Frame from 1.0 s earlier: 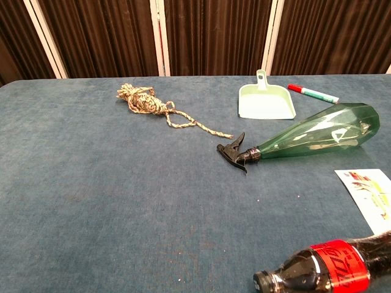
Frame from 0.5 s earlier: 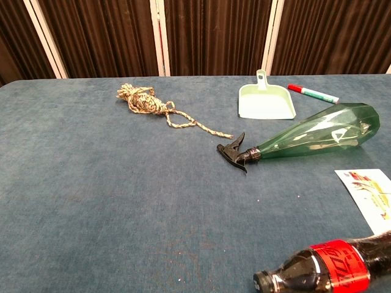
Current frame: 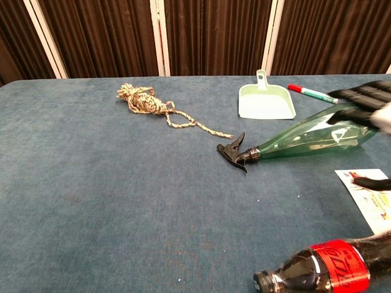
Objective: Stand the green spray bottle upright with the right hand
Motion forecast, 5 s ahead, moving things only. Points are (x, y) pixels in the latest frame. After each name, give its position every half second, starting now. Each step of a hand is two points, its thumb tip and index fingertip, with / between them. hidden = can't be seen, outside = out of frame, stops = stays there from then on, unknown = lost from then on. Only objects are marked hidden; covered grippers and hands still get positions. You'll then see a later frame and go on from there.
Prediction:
green spray bottle: (312, 136) (312, 136) (312, 136) (314, 137) (314, 130) (302, 107) (306, 72) (311, 85) (315, 95) (316, 107) (319, 110)
right robot hand: (354, 181)/(329, 122) (306, 168)/(291, 131) (299, 159)/(279, 122) (293, 165)/(279, 134) (282, 153)/(275, 125) (272, 122)/(270, 95) (280, 61)/(287, 48) (295, 57)/(294, 57) (305, 63)/(298, 65) (304, 80)/(296, 81) (305, 90)/(311, 81)

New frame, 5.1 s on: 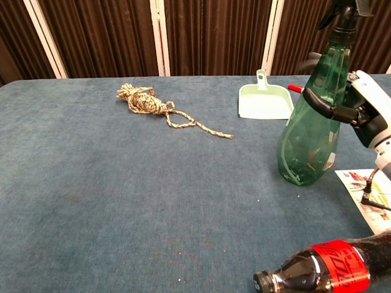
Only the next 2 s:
right robot hand: (305, 91)/(313, 81) (308, 105)/(320, 75) (338, 100)/(356, 66) outside outside

